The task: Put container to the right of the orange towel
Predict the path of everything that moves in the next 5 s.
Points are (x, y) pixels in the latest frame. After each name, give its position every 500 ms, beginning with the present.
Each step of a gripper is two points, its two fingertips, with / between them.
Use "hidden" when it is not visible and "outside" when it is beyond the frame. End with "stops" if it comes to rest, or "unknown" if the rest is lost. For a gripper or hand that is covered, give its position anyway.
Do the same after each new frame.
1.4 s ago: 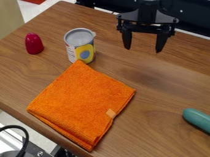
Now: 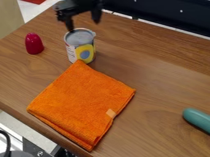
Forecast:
can with yellow label and gray lid: (80, 46) (80, 46) (80, 46) (81, 46) (85, 47) (90, 47) (100, 51) (115, 55) (128, 57) (140, 59) (151, 61)
black robot gripper: (72, 32)/(97, 24) (58, 29)/(81, 21) (51, 31)/(70, 21) (55, 38)/(68, 25) (66, 40)/(74, 26) (70, 50)/(80, 33) (80, 56)/(94, 38) (95, 58)/(107, 39) (109, 59)/(120, 41) (120, 59)/(132, 41) (132, 60)/(143, 42)

